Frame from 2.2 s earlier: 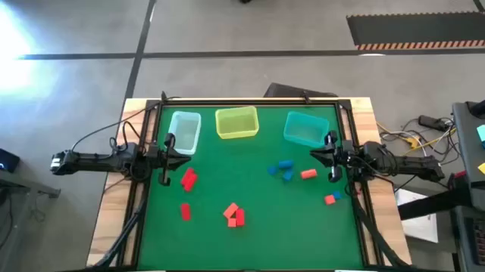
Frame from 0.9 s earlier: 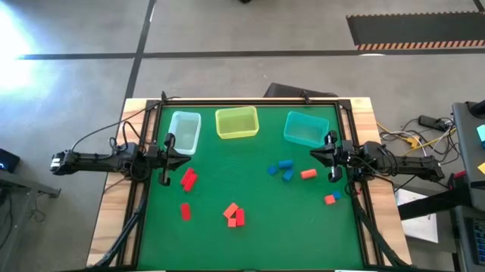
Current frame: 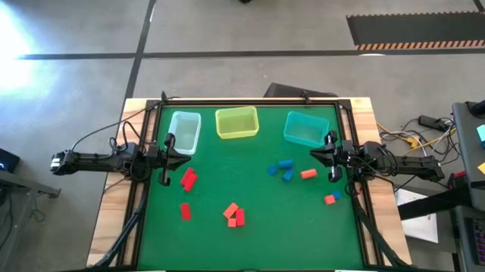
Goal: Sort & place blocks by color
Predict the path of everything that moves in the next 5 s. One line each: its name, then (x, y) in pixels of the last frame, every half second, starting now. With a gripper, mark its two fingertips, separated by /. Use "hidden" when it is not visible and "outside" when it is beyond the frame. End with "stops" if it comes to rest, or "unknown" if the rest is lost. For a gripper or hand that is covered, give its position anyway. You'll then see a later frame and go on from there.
robot's left gripper: (194, 160)/(194, 160) (194, 160)/(194, 160) (194, 159)/(194, 159) (172, 146)/(172, 146) (173, 139)/(173, 139) (200, 136)/(200, 136) (201, 162)/(201, 162) (180, 183)/(180, 183) (184, 184)/(184, 184) (186, 183)/(192, 187) (197, 184)/(202, 188)
robot's right gripper: (307, 155)/(307, 154) (307, 155)/(307, 154) (307, 155)/(307, 154) (307, 155)/(307, 154) (307, 154)/(307, 153) (312, 146)/(312, 145) (312, 146)/(312, 144) (309, 147)/(309, 146) stops

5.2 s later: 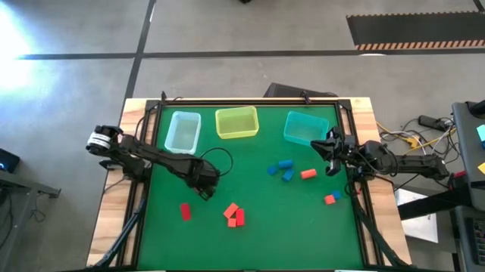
red rectangular block: hidden hidden hidden (245, 145) (241, 117) stops
robot's left gripper: (197, 183)/(201, 188) (198, 184)/(200, 187) (205, 184)/(206, 185) (242, 144)/(243, 147) (239, 110)/(240, 112) (238, 113)/(242, 119) (244, 144)/(246, 152) (247, 178)/(246, 187) (250, 175)/(249, 185) (234, 153)/(235, 163) (228, 151)/(229, 161)
robot's right gripper: (307, 146)/(307, 145) (306, 147)/(306, 146) (306, 147)/(306, 146) (305, 147)/(305, 146) (305, 147)/(305, 146) (305, 148)/(305, 146) (304, 149)/(304, 148) (304, 151)/(304, 149) (305, 146)/(305, 144) (280, 146)/(280, 145) (263, 157)/(264, 156)

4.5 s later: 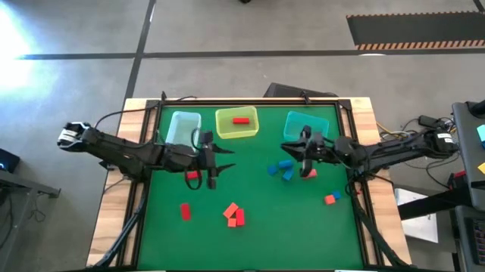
blue cube: (273, 170) (273, 170) (273, 170) hidden hidden hidden hidden hidden hidden hidden (298, 127)
robot's left gripper: (234, 153)/(235, 163) (228, 151)/(229, 161) (229, 152)/(230, 162) (229, 152)/(230, 162) (229, 152)/(230, 162) (229, 152)/(230, 162) (229, 151)/(231, 161) (230, 151)/(231, 161) (230, 151)/(231, 161) (230, 151)/(231, 161) (227, 162)/(229, 171)
robot's right gripper: (280, 146)/(280, 145) (263, 157)/(264, 156) (274, 168)/(274, 166) (271, 177)/(269, 165) (271, 177)/(269, 166) (267, 170)/(268, 165) (263, 163)/(264, 158) (282, 123)/(285, 118) (296, 120)/(301, 115) (288, 128)/(295, 122) (271, 164)/(275, 155)

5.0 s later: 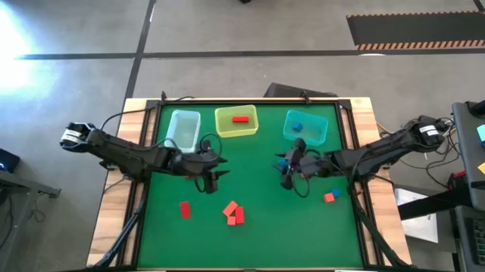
red rectangular block: (193, 174) hidden hidden hidden hidden (236, 151) (244, 116) (241, 117) (242, 129) stops
robot's left gripper: (227, 162)/(229, 171) (196, 175)/(197, 182) (194, 170)/(195, 177) (193, 173)/(194, 177) (211, 172)/(211, 176) (240, 149)/(240, 154) (245, 108)/(247, 111) (239, 107)/(243, 113) (248, 124)/(251, 133) (240, 146)/(242, 156) (236, 146)/(238, 156)
robot's right gripper: (271, 164)/(275, 155) (273, 169)/(276, 160) (273, 170)/(276, 161) (273, 173)/(276, 164) (275, 183)/(275, 174) (280, 190)/(280, 181) (279, 188)/(279, 178) (279, 188)/(279, 178) (279, 188)/(279, 179) (285, 181)/(289, 173) (291, 169)/(293, 160)

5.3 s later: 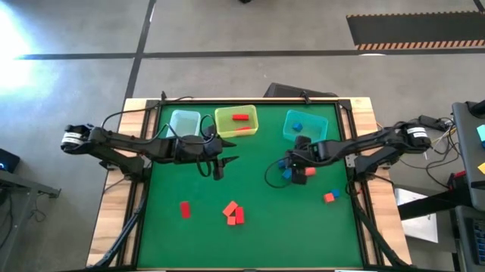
blue cylinder: (285, 162) (280, 162) (275, 161) (269, 161) (262, 163) (255, 165) (255, 165) (254, 163) (244, 154) (219, 133) hidden
robot's left gripper: (237, 146)/(239, 156) (237, 145)/(239, 155) (238, 145)/(240, 155) (241, 144)/(243, 154) (248, 155)/(249, 165) (256, 159)/(257, 169) (260, 161)/(261, 171) (260, 161)/(261, 167) (256, 155)/(258, 161) (205, 123)/(210, 126) (181, 123)/(186, 125)
robot's right gripper: (289, 166)/(291, 157) (285, 167)/(285, 159) (284, 165)/(284, 160) (265, 168)/(266, 162) (256, 169)/(258, 163) (255, 168)/(256, 162) (255, 169)/(256, 163) (255, 170)/(256, 162) (258, 169)/(261, 159) (269, 164)/(273, 155) (267, 166)/(271, 157)

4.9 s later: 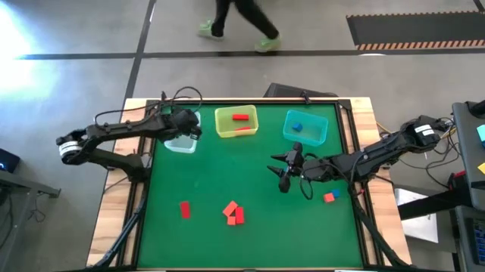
robot's left gripper: (182, 122)/(187, 124) (179, 126)/(187, 129) (184, 123)/(192, 127) (206, 115)/(213, 121) (210, 120)/(216, 127) stops
robot's right gripper: (267, 166)/(271, 157) (267, 166)/(271, 157) (266, 173)/(269, 165) (272, 181)/(277, 175) (298, 184)/(305, 178) (308, 192)/(315, 185) (320, 196)/(327, 190) (326, 204)/(334, 198) (326, 203)/(334, 198) (314, 204)/(322, 199) (319, 204)/(327, 199)

